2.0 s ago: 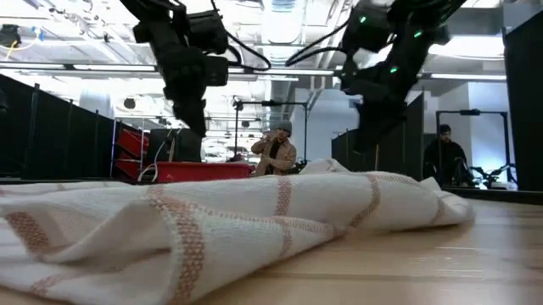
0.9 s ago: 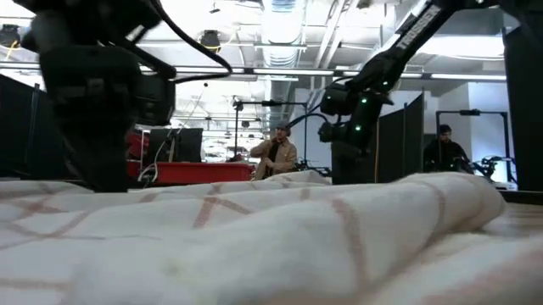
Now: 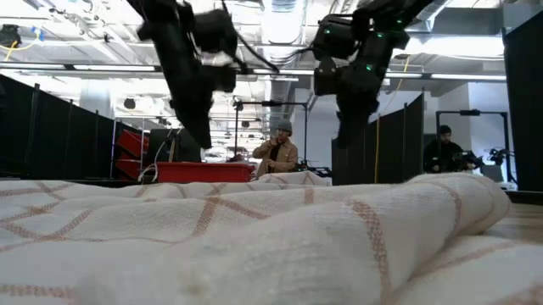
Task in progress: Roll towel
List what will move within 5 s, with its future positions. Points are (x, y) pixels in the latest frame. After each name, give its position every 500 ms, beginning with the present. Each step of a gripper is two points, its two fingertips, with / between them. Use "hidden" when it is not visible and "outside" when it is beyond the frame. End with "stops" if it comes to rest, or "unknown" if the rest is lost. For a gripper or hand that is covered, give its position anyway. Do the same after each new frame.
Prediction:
white towel with red checks: (259, 234) (259, 234) (259, 234) (259, 234) (259, 234) (266, 233) (276, 231) (280, 232) stops
left gripper: (210, 149)/(204, 145) (215, 177)/(209, 173) (221, 174)/(216, 171) (217, 176)/(210, 174) (213, 187)/(203, 184) (212, 188)/(203, 186) (211, 187)/(204, 185) (211, 186)/(204, 185) (222, 175)/(215, 171) (225, 174)/(218, 170) (221, 182)/(214, 179)
right gripper: (340, 149)/(347, 146) (344, 158)/(356, 155) (342, 188)/(361, 188) (346, 190)/(356, 190) (348, 190)/(355, 190) (361, 176)/(368, 175) (378, 159)/(384, 157) (366, 165)/(373, 163) (371, 156)/(380, 154) (419, 160)/(433, 160) (491, 176)/(512, 182)

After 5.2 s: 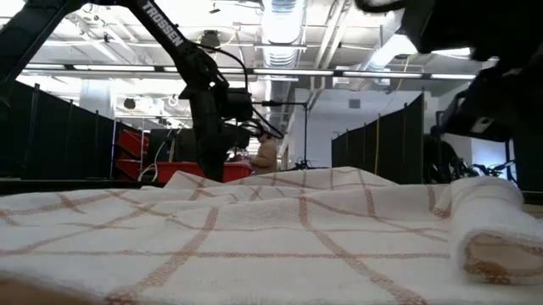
left gripper: (220, 186)/(213, 183) (216, 186)/(210, 184) (214, 186)/(208, 185) (213, 186)/(207, 185) (215, 186)/(209, 184) (220, 185)/(215, 182) (226, 184)/(220, 180) (223, 183)/(217, 179) (209, 181)/(203, 178) (195, 180)/(188, 178) (187, 180)/(180, 178)
right gripper: (519, 182)/(541, 191) (478, 198)/(539, 203) (486, 200)/(529, 210) outside outside outside outside (376, 147)/(389, 144) (362, 162)/(378, 160) (348, 177)/(367, 177) (338, 180)/(357, 179)

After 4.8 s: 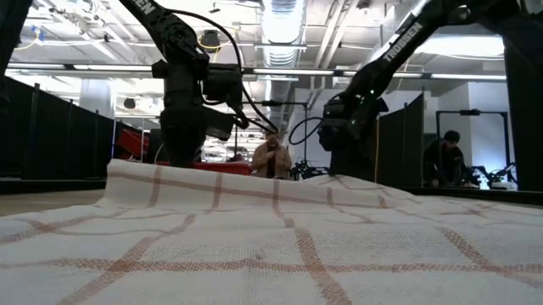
left gripper: (187, 180)/(180, 178) (187, 181)/(181, 179) (188, 182)/(181, 181) (188, 183)/(182, 181) (188, 183)/(182, 181) (188, 183)/(182, 181) (188, 183)/(182, 181) (188, 184)/(182, 182) (186, 188)/(180, 183) (194, 166)/(189, 156) (174, 112)/(174, 101)
right gripper: (339, 186)/(361, 186) (335, 171)/(350, 168) (331, 156)/(340, 151) (331, 151)/(337, 146) (337, 164)/(343, 160) (343, 176)/(350, 174) (356, 176)/(363, 175) (374, 157)/(379, 156) (373, 161)/(381, 157) (372, 142)/(382, 138) (422, 101)/(441, 96)

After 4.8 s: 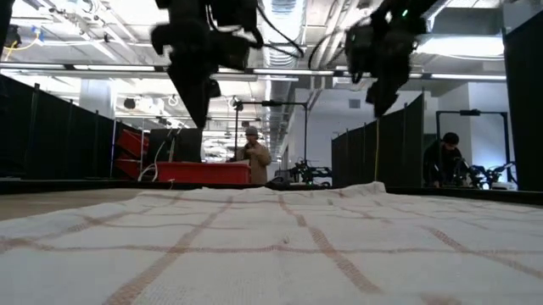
left gripper: (203, 132)/(201, 121) (132, 81)/(134, 70) outside outside outside (25, 240)/(15, 233) outside outside outside outside outside
right gripper: (376, 119)/(384, 112) (492, 75)/(526, 72) outside outside outside outside outside outside outside outside outside

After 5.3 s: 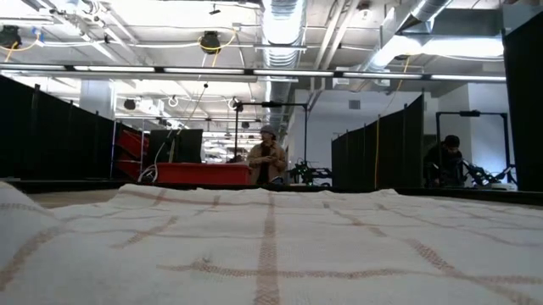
white towel with red checks: (271, 243) (267, 241) (266, 241) (266, 241) (266, 241) (266, 241) (266, 241) (271, 243) (271, 145) (276, 126) (276, 129)

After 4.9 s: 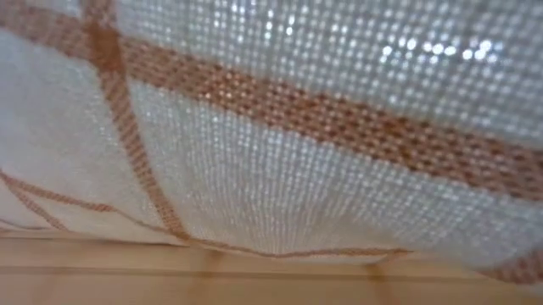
white towel with red checks: (276, 129) (278, 132) (282, 137) (283, 138) (283, 141) (283, 141) (282, 143) (272, 151) (275, 127) (292, 127) (318, 143)

